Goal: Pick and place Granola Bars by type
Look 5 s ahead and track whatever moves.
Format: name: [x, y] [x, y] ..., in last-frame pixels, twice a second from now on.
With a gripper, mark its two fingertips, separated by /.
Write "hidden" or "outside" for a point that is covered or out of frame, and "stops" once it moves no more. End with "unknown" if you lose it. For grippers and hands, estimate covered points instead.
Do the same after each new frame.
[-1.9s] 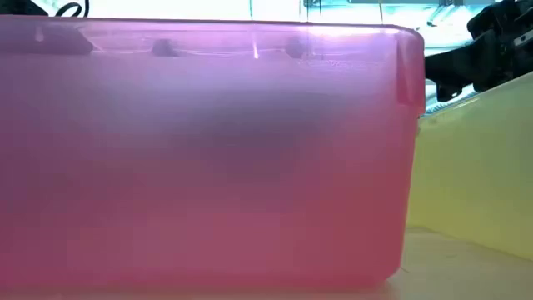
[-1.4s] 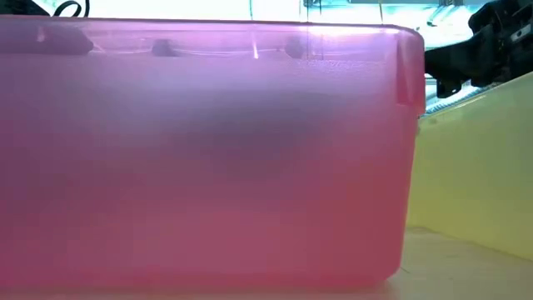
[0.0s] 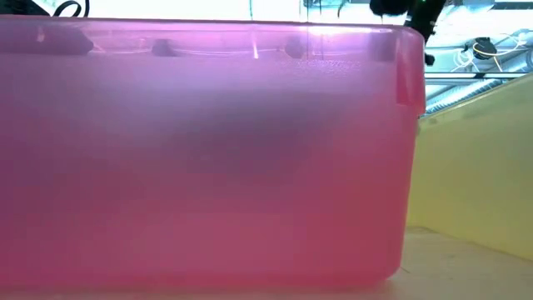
black robot gripper: [379, 108]/[404, 108] [369, 126]/[394, 126] [359, 144]/[384, 144] [350, 163]/[375, 163] [362, 168]/[381, 168] [368, 171]/[381, 171] [396, 155]/[408, 155] [440, 129]/[454, 129] [484, 104]/[500, 104] [491, 125]/[511, 125] [483, 125]/[518, 125]

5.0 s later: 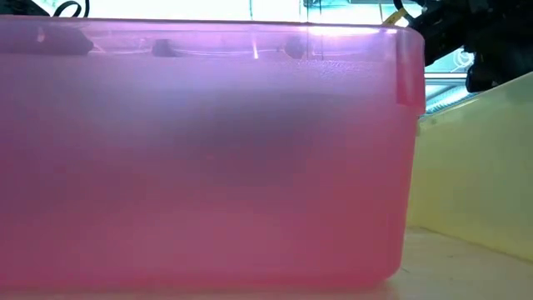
black robot gripper: [483, 125]/[518, 125] [421, 137]/[446, 133] [416, 156]/[443, 154] [414, 172]/[441, 172] [422, 177]/[441, 177] [427, 179]/[441, 179] [430, 147]/[443, 146] [441, 128]/[459, 125] [456, 132]/[483, 129] [472, 137]/[507, 133] [427, 125]/[462, 122]

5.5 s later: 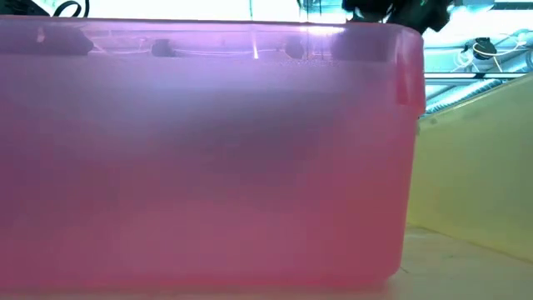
pale blue and orange granola bar: hidden hidden hidden hidden hidden [426, 83] [453, 93] hidden hidden hidden hidden
black robot gripper: [366, 108]/[400, 108] [347, 134]/[375, 134] [328, 160]/[351, 160] [325, 161]/[343, 161] [332, 144]/[345, 144] [390, 102]/[402, 102] [472, 98]/[488, 97] [487, 135]/[507, 132] [446, 141]/[487, 137] [362, 118]/[401, 117] [309, 133]/[344, 133]

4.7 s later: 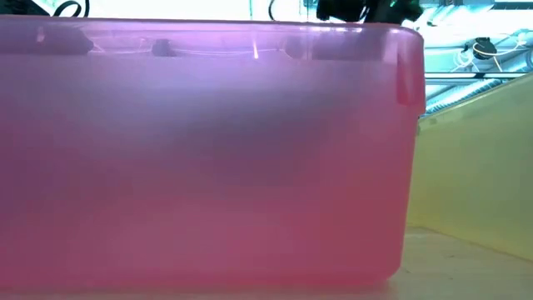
black robot gripper: [329, 108]/[366, 108] [296, 150]/[329, 150] [296, 171]/[321, 171] [308, 152]/[328, 152] [320, 133]/[335, 133] outside outside outside outside outside [474, 98]/[508, 98]

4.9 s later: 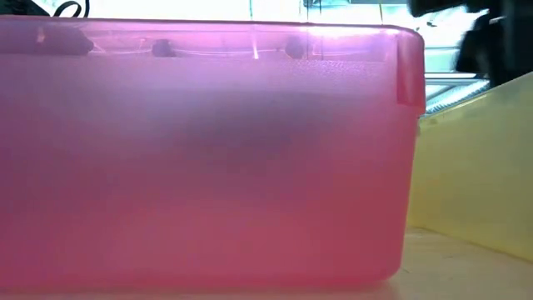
black robot gripper: [491, 96]/[525, 96] [405, 106]/[439, 106] [349, 127]/[382, 127] [348, 152]/[377, 152] [365, 156]/[387, 156] [381, 160]/[397, 160] [386, 134]/[398, 134] [366, 94]/[380, 94] [333, 100]/[350, 100] [300, 106]/[320, 106] [291, 117]/[314, 117]

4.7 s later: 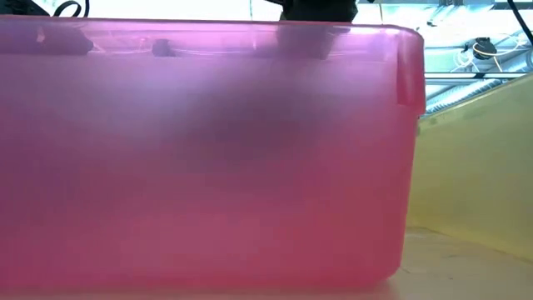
blue granola bar: hidden hidden [254, 188] [254, 188] [254, 188] [254, 188] [254, 188] [254, 188] [248, 188] stops
teal granola bar: hidden hidden hidden hidden hidden hidden hidden [279, 37] [243, 74] [224, 75] hidden
black robot gripper: [287, 108]/[308, 108] [294, 122]/[319, 122] [301, 136]/[329, 136] [311, 154]/[338, 154] [325, 165]/[344, 165] [328, 144]/[343, 144] [322, 106]/[336, 106] [316, 68]/[330, 68] [285, 100]/[302, 100] [271, 106]/[297, 106] [276, 103]/[309, 103]

